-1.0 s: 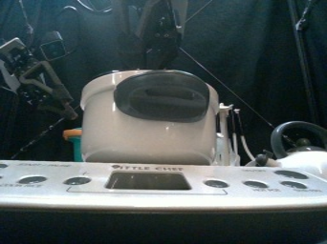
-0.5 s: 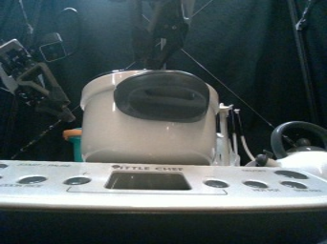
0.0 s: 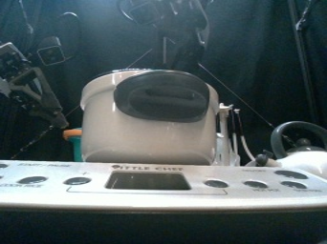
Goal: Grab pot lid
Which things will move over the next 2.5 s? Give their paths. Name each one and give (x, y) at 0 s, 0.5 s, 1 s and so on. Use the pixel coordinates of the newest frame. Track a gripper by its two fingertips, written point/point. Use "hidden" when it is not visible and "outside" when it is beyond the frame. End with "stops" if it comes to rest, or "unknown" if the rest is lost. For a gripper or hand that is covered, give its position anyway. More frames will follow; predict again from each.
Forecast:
right gripper: (167, 81)/(178, 83) (165, 75)/(179, 85) (169, 62)/(175, 79) (169, 54)/(167, 76) (158, 60)/(157, 77) (151, 69)/(154, 79)

